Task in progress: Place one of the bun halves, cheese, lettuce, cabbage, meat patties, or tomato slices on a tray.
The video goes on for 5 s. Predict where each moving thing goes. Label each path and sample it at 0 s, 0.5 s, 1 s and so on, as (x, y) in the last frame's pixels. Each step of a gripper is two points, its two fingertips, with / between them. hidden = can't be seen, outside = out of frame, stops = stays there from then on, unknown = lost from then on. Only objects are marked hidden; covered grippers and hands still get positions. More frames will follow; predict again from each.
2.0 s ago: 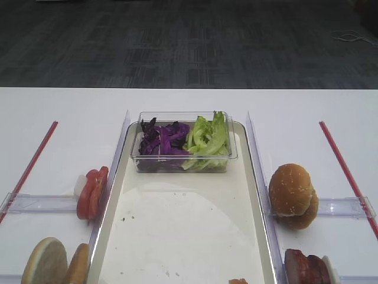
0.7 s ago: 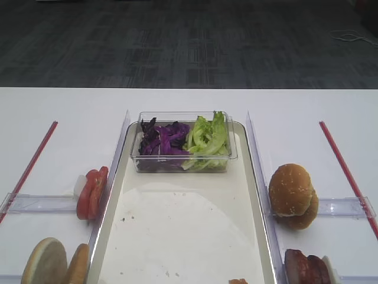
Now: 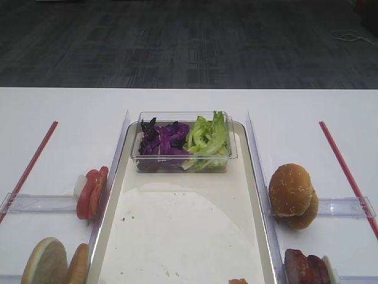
black gripper: outside outside outside outside (12, 241)/(0, 233) (46, 271)/(2, 262) (73, 281)/(14, 269) (85, 283)/(22, 269) (91, 282)/(29, 268) (102, 283)/(43, 270) (107, 283)/(50, 273)

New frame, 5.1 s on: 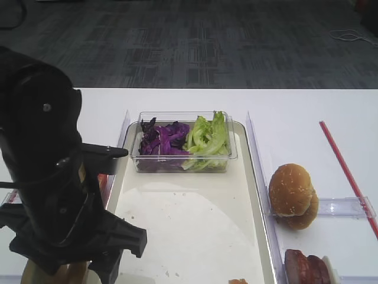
plain bun half: (77, 273) (76, 274) (56, 281) (56, 274) (80, 254) (114, 235) (145, 222) (164, 215) (174, 213) (185, 210) (188, 212)
black gripper: (109, 283)/(52, 274) (92, 283)/(63, 279) (66, 283)/(47, 278) (69, 272)/(51, 266) (87, 251)/(71, 246) (115, 233)/(101, 231) (142, 220)/(129, 218) (158, 212)/(147, 213) (167, 209)/(158, 213) (175, 206)/(168, 212) (177, 207)/(171, 215)

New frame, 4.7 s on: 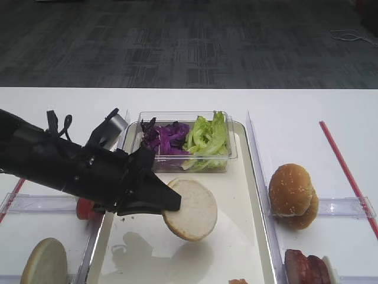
plain bun half: (190, 209) (186, 214) (183, 218) (183, 218) (180, 219) (179, 222) (184, 227) (183, 228) stops
black gripper: (179, 204)/(173, 212) (176, 209)/(170, 217) (174, 212)/(167, 221) (174, 212)/(167, 221) (171, 213)/(165, 222) (170, 216)/(163, 226) (175, 220)/(168, 231) (176, 218)/(167, 232) stops

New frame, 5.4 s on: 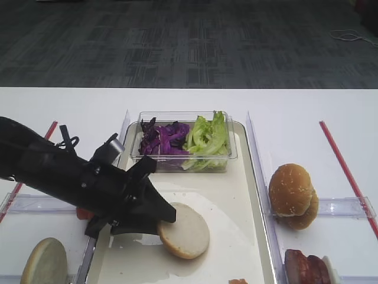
plain bun half: (183, 231) (189, 238) stops
black gripper: (175, 216)/(164, 233) (169, 215)/(153, 227) (157, 203)/(139, 214) (132, 189)/(110, 197) (102, 157)/(79, 160) (64, 153)/(38, 154) (34, 161)/(5, 160) outside outside outside outside

